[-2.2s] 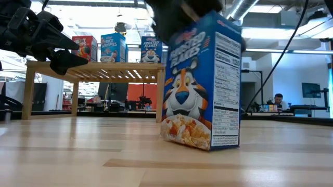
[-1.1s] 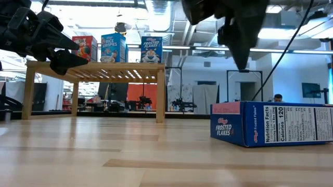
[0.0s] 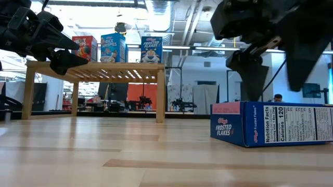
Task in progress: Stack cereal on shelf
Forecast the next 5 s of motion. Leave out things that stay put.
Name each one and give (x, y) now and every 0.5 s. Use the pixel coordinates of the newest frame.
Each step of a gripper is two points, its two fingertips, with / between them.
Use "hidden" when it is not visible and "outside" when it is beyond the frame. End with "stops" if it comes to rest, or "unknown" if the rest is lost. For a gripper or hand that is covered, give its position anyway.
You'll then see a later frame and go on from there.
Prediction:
blue Frosted Flakes box: (273, 124) (258, 122) (244, 120) (234, 118) (226, 116) (225, 117) (224, 118) (224, 118) (224, 118) (224, 117) (222, 114)
robot's right gripper: (297, 92)/(256, 104) (299, 100)/(259, 109) (255, 107)/(241, 106) (224, 106)/(232, 108) (216, 104)/(230, 108) (214, 104)/(225, 108) (214, 100)/(223, 103) (216, 104)/(232, 108) (218, 119)/(233, 116) (223, 121)/(231, 114) (223, 109)/(225, 107)

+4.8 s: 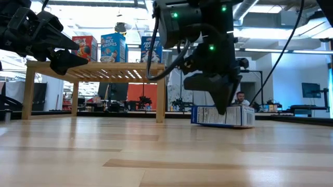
blue Frosted Flakes box: (223, 116) (219, 103) (205, 76) (181, 45) (157, 14) (146, 12) (144, 30) (143, 41) stops
robot's right gripper: (222, 114)/(225, 111) (222, 94)/(222, 94) (209, 58)/(209, 58) outside outside (159, 8)/(159, 9) (152, 32)/(152, 32) (152, 43)/(152, 44) (152, 46)/(153, 51) (162, 37)/(163, 43) (155, 24)/(157, 31)

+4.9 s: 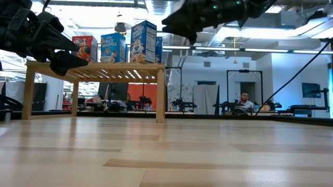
robot's right gripper: (161, 22)/(162, 29) (131, 31)/(135, 37) (133, 45)/(138, 50) (136, 49)/(142, 53) (139, 49)/(145, 52) (132, 35)/(139, 40) (125, 11)/(131, 15) (131, 2)/(136, 5) (137, 12)/(143, 16) (145, 16)/(153, 25) (147, 19)/(154, 28)

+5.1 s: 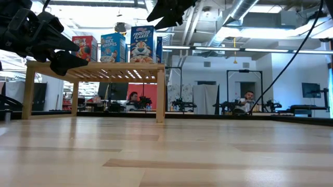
robot's right gripper: (147, 19)/(154, 28) (146, 31)/(153, 37) (146, 31)/(152, 36) (148, 33)/(152, 36) (151, 33)/(155, 36) (152, 34)/(156, 38) (152, 36)/(157, 40) (156, 33)/(162, 37) (173, 13)/(177, 23) (196, 4)/(199, 16) (230, 10)/(232, 22)

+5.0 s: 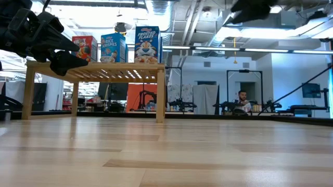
red Froot Loops box: hidden hidden hidden hidden hidden hidden hidden (308, 74) (218, 64) (187, 65) (185, 76)
robot's right gripper: (230, 10)/(232, 22) (261, 22)/(269, 42) (299, 20)/(316, 35) outside outside outside outside (305, 54)/(314, 59) (221, 48)/(225, 55) (191, 52)/(192, 57) (188, 68)/(186, 73)

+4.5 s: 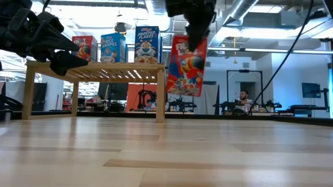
red Froot Loops box: (187, 65) (185, 76) (184, 86) (183, 97) stops
robot's right gripper: (191, 52)/(192, 57) (188, 68)/(186, 73) (186, 67)/(184, 73) (190, 49)/(187, 57) (207, 5)/(204, 13) (238, 32)/(234, 40) (252, 48)/(247, 57) (258, 53)/(253, 62) (256, 57)/(253, 66) stops

